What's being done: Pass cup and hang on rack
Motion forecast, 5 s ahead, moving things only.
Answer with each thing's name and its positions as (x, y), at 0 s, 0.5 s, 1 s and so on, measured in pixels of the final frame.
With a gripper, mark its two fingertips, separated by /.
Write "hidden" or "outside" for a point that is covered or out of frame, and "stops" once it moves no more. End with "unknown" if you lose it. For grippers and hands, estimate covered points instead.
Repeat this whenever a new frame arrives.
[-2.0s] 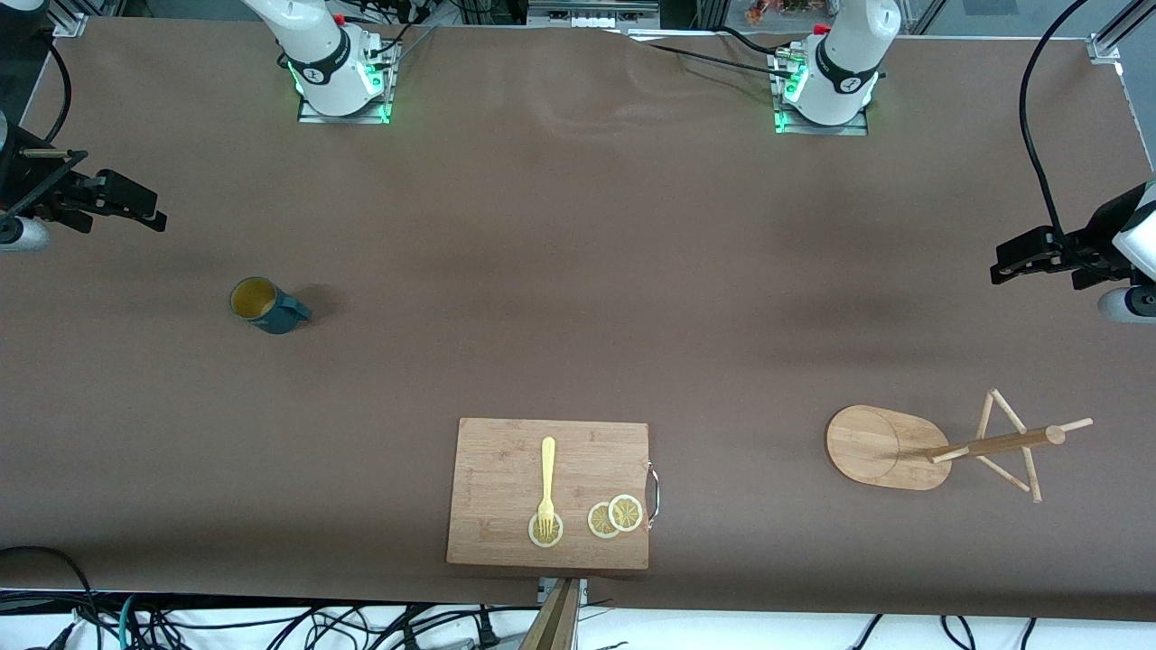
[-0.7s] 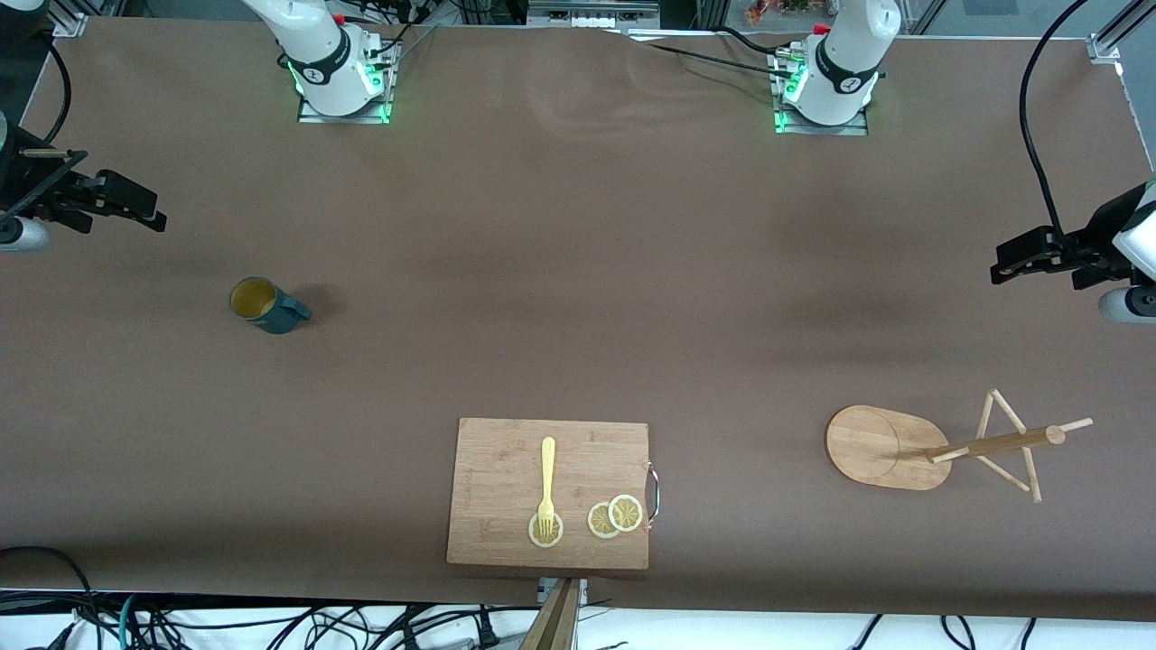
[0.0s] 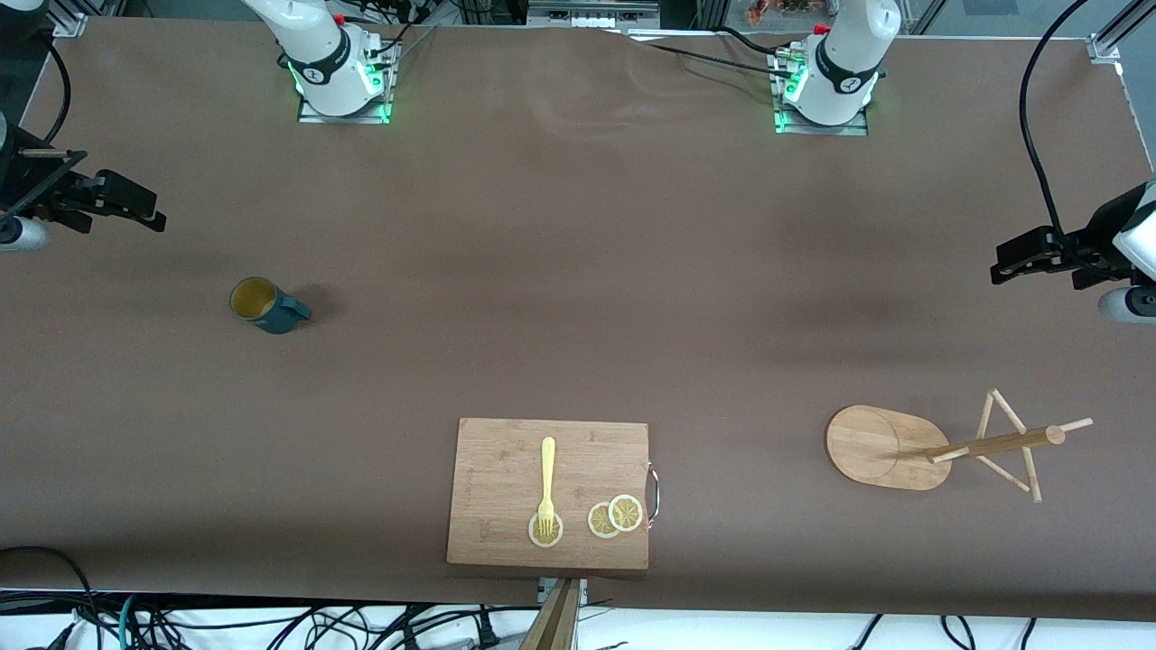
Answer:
teal cup with yellow interior: (269, 305) (269, 305) (269, 305) (269, 305) (269, 305) (269, 305) (269, 305) (274, 303) (285, 298) (341, 295) (470, 299)
robot's right gripper: (92, 226)/(160, 225) (83, 228)/(150, 229) (100, 252)/(162, 255) (156, 275)/(211, 279) (197, 282)/(246, 286) (209, 299)/(255, 305) (219, 301)/(252, 306) (238, 305)/(240, 305) (243, 299)/(246, 300) (295, 296)/(297, 297) (437, 295)/(440, 296)

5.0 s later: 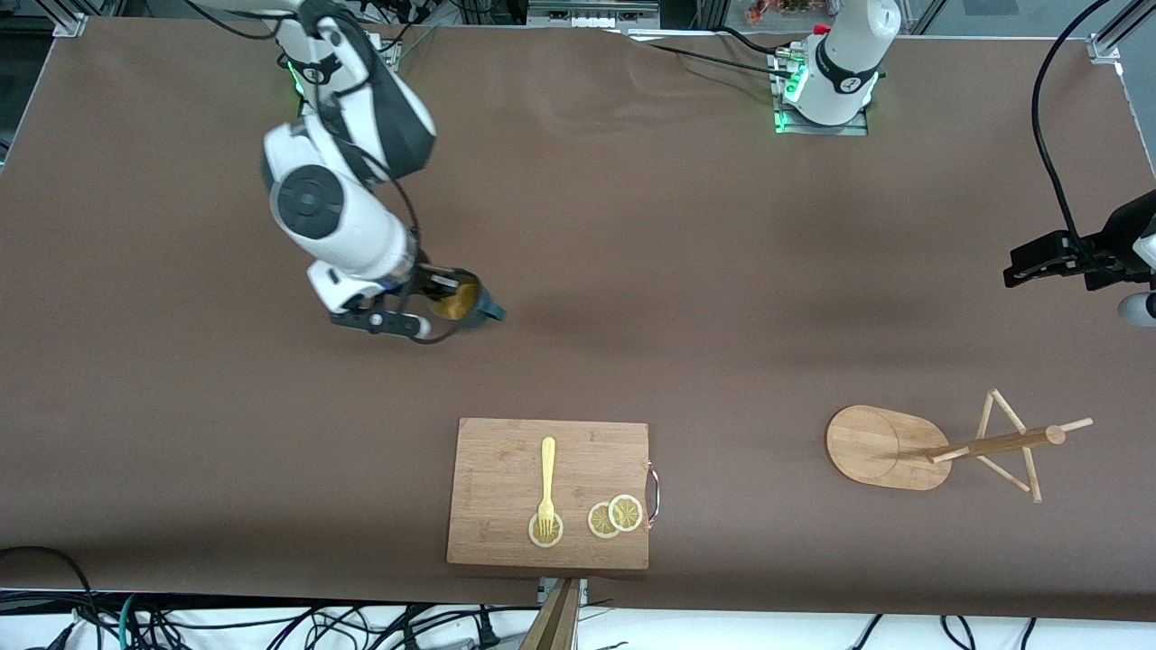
teal cup with yellow interior: (464, 298) (556, 317) (582, 321) stops
robot's left gripper: (1008, 279)/(1082, 281) (1008, 279)/(1083, 281) (1008, 279)/(1083, 281) (1007, 280)/(1081, 283) (1009, 282)/(1083, 283) (981, 281)/(1054, 287) (883, 255)/(945, 281) (796, 229)/(830, 280) (723, 257)/(736, 311) (690, 284)/(693, 335) (660, 291)/(660, 337)
robot's right gripper: (429, 294)/(432, 294) (537, 310)/(539, 311) (561, 315)/(563, 316) (563, 314)/(565, 315) (545, 314)/(577, 322) (515, 300)/(567, 314) (425, 262)/(487, 277) (275, 249)/(345, 254) (129, 250)/(204, 246) (98, 270)/(173, 260) (98, 268)/(173, 258)

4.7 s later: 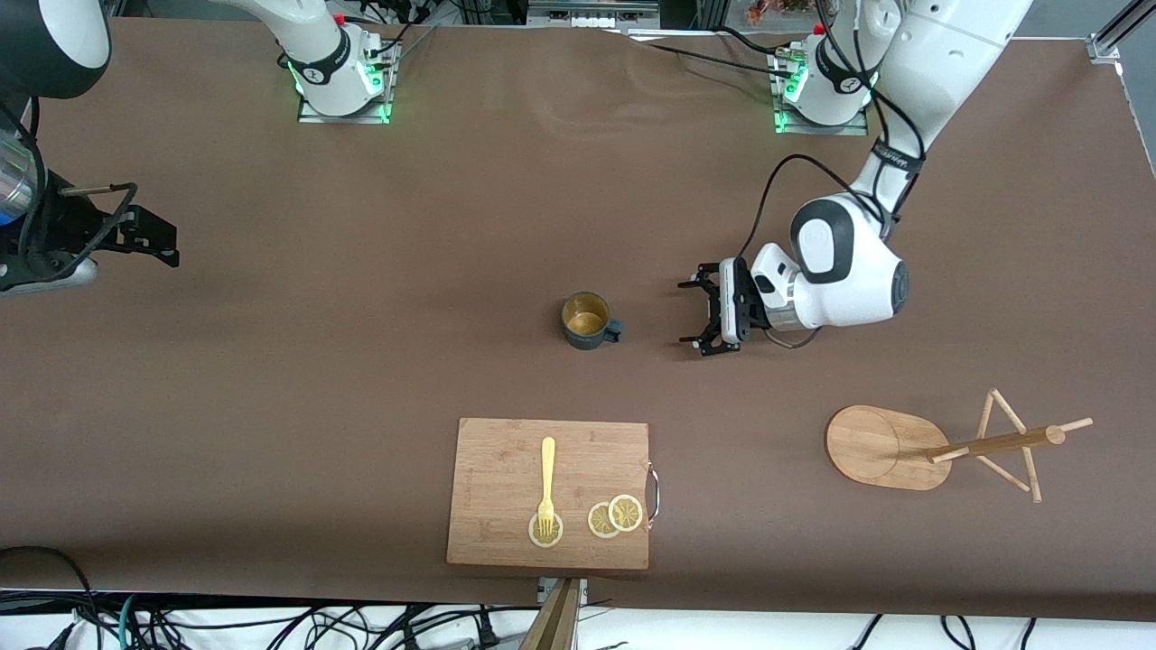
teal cup with yellow interior: (587, 321) (587, 321) (587, 321) (587, 321) (585, 322) (583, 323) (584, 327) (602, 341) (647, 327) (769, 295) (841, 284)
robot's left gripper: (677, 290)/(680, 339) (652, 291)/(653, 337) (632, 300)/(633, 347) (624, 309)/(626, 355) (611, 304)/(613, 350) (603, 307)/(606, 347) (602, 326)/(603, 336) (614, 335)/(617, 346) (658, 305)/(662, 315) (783, 265)/(785, 274) (852, 246)/(851, 253)
robot's right gripper: (97, 270)/(172, 260) (101, 267)/(175, 257) (104, 268)/(175, 256) (88, 254)/(161, 242) (77, 231)/(149, 225) (68, 230)/(140, 227) (77, 232)/(150, 228) (87, 235)/(161, 229) (95, 236)/(170, 228) stops

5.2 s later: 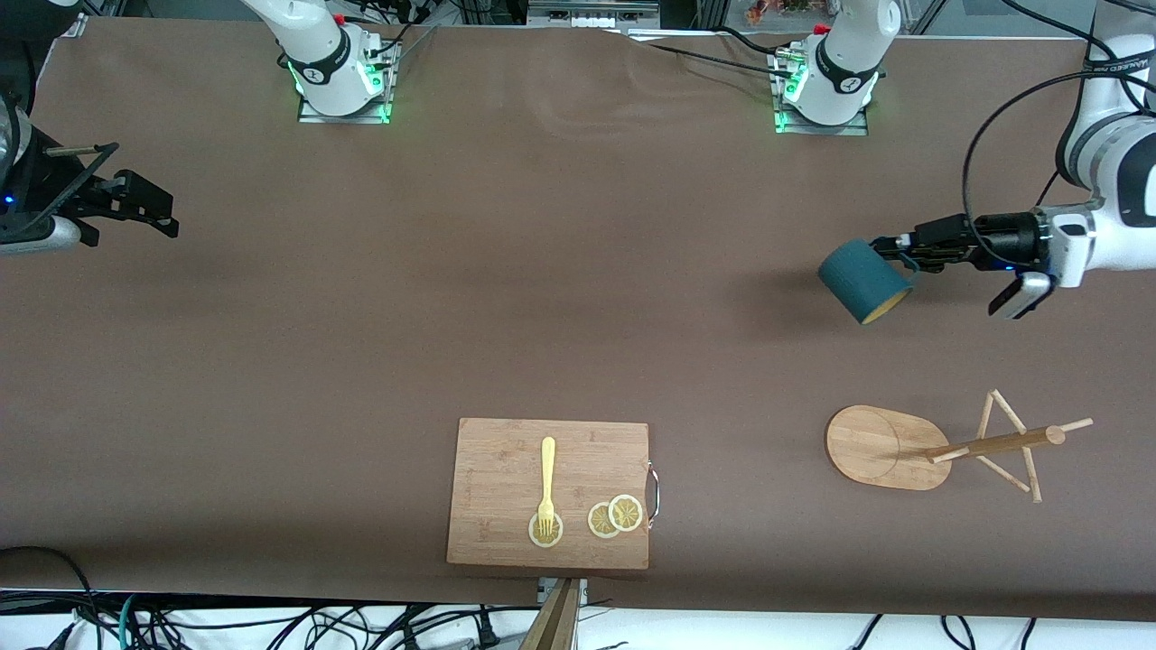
teal cup with yellow interior: (865, 282) (911, 299) (937, 322) (958, 345) (973, 362) (980, 374) (982, 382) (984, 390) (984, 395) stops
robot's left gripper: (876, 247)/(874, 252) (922, 261)/(915, 264) (952, 287)/(942, 288) (963, 307)/(952, 307) (979, 324)/(967, 325) (989, 340)/(976, 341) (991, 350)/(977, 350) (990, 358)/(977, 358) (1004, 356)/(962, 358) (990, 324)/(944, 324) (991, 255)/(971, 263)

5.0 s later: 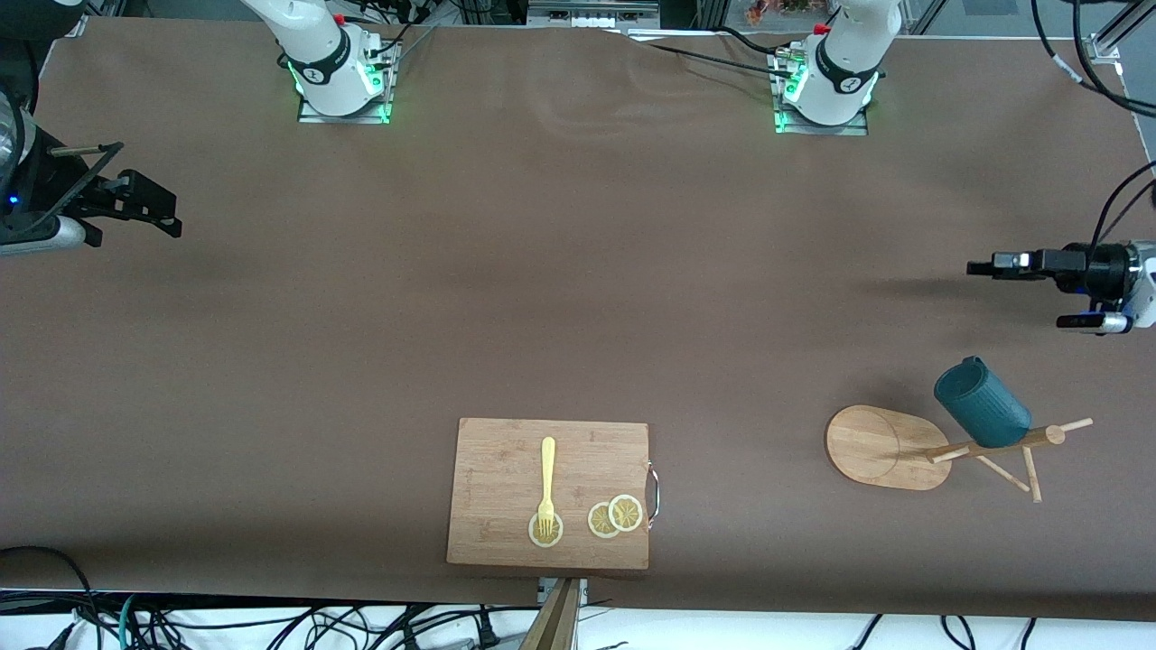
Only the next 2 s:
robot's left gripper: (991, 259)/(968, 266) (994, 249)/(1016, 264) (963, 256)/(1019, 265) (997, 244)/(1067, 253) (971, 221)/(1044, 225)

